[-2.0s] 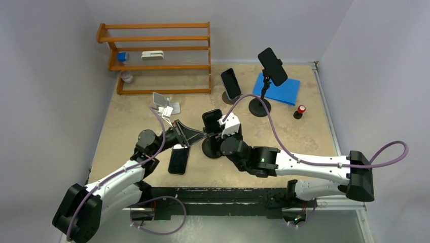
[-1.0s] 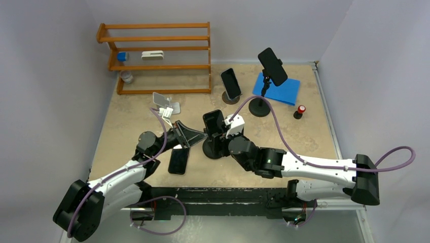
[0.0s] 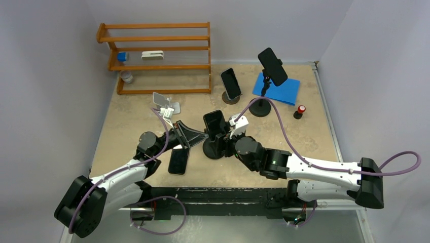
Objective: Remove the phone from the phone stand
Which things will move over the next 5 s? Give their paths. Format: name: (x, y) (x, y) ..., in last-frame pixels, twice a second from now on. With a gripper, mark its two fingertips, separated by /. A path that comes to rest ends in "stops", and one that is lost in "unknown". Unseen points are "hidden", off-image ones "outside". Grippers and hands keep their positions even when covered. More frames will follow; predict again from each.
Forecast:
black round-base clamp phone stand: (214, 142) (215, 138) (216, 134) (216, 134) (216, 133) stops
robot's left gripper: (207, 133)/(208, 134) (204, 131)/(206, 131) (203, 135)/(203, 135) (200, 132)/(202, 132) (196, 123)/(202, 123) (201, 113)/(206, 113) (205, 110)/(208, 111) (206, 109)/(208, 109) (206, 108)/(208, 108) (205, 106)/(209, 107) (202, 104)/(207, 105)
robot's right gripper: (210, 143)/(225, 135) (208, 142)/(226, 133) (208, 143)/(227, 134) (212, 139)/(232, 130) (217, 132)/(232, 126) (222, 132)/(228, 129) (223, 132)/(226, 130) (221, 133)/(223, 132) (220, 133)/(222, 132) (218, 136)/(230, 131) (217, 136)/(231, 129)

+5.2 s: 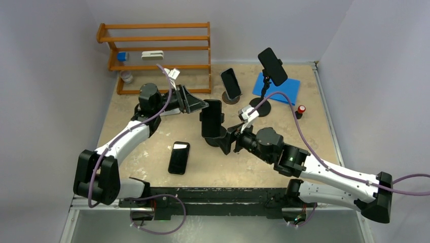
robot's left gripper: (204, 103)/(208, 104) (209, 107)/(210, 107) (208, 109)/(209, 109) (210, 110)/(211, 110) (208, 110)/(210, 110) (208, 110)/(210, 110) (209, 111)/(210, 110) (204, 113)/(209, 112) (193, 121)/(202, 121) (194, 119)/(204, 123) (206, 126)/(209, 128)
robot's right gripper: (215, 137)/(227, 128) (211, 144)/(221, 132) (216, 135)/(230, 126) (215, 128)/(235, 121) (209, 130)/(228, 122) (211, 132)/(228, 123) stops

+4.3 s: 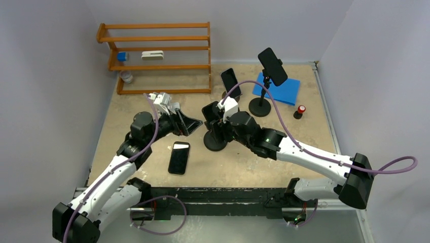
black smartphone: (215, 115) (215, 115) (215, 115) (215, 115) (215, 115) (214, 115) (214, 115) (213, 116) (214, 119) (218, 116) (222, 107)
robot's left gripper: (191, 119)/(202, 122) (203, 127)/(208, 129) (207, 125)/(210, 127) (209, 126)/(210, 128) (209, 126)/(210, 126) (207, 125)/(208, 125) (206, 124)/(207, 125) (206, 124)/(206, 125) (206, 125)/(207, 126) (204, 122)/(206, 123) (199, 122)/(204, 123)

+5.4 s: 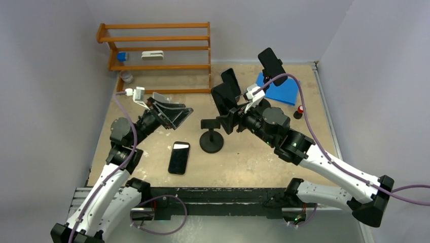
black smartphone: (225, 101) (216, 96) (207, 92) (201, 92) (196, 93) (183, 111) (185, 132) (192, 152) (195, 153) (200, 153) (201, 153)
robot's left gripper: (185, 104)/(192, 108) (193, 92)/(200, 94) (199, 94)/(203, 97) (206, 99)/(206, 99) (196, 95)/(197, 95) (178, 109)/(179, 110) (186, 139)/(187, 139) (191, 150)/(192, 150) (194, 153)/(195, 152) (199, 153)/(201, 152) (198, 155)/(202, 154)
robot's right gripper: (218, 116)/(232, 107) (202, 111)/(219, 103) (197, 106)/(215, 100) (198, 107)/(216, 101) (205, 110)/(225, 102) (212, 123)/(228, 117) (218, 120)/(233, 116) stops

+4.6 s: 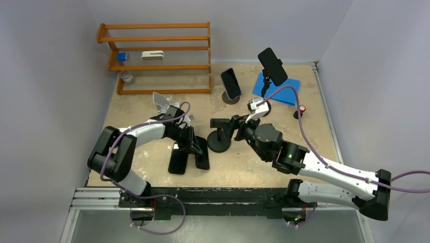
robot's left gripper: (201, 153)/(202, 153) (197, 155)/(202, 153) (192, 153)/(198, 151) (192, 144)/(198, 143) (177, 107)/(182, 108) (175, 111)/(180, 112) (176, 112)/(180, 113) (177, 112)/(180, 113) (191, 114)/(202, 120) (206, 128)/(212, 141) (218, 126)/(222, 141)
robot's right gripper: (221, 121)/(236, 117) (221, 121)/(236, 117) (222, 122)/(237, 118) (221, 124)/(236, 120) (221, 121)/(231, 118) (221, 119)/(229, 117) (225, 118)/(226, 118) (227, 117)/(227, 117) (226, 116)/(226, 116) (229, 119)/(229, 119) (229, 120)/(230, 120)

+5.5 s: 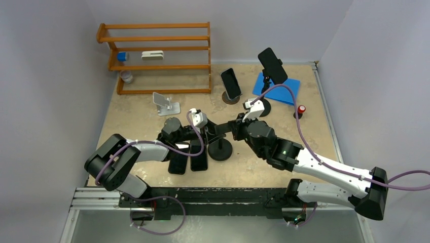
black round-base clamp phone stand: (220, 142) (219, 135) (212, 109) (198, 98) (195, 96) stops
robot's left gripper: (225, 129)/(226, 134) (224, 125)/(226, 129) (210, 91)/(214, 94) (197, 84)/(201, 86) (193, 84)/(197, 86) (185, 83)/(199, 91) (170, 97)/(186, 99) (171, 78)/(188, 82) (174, 92)/(190, 98) (178, 94)/(192, 99) (179, 94)/(193, 99)
robot's right gripper: (230, 121)/(230, 121) (223, 120)/(243, 115) (232, 114)/(251, 109) (227, 120)/(246, 113) (225, 120)/(244, 113) (224, 120)/(243, 114) (214, 134)/(230, 127) (203, 152)/(215, 149) (200, 157)/(211, 154) (197, 158)/(206, 155) (196, 160)/(205, 156)

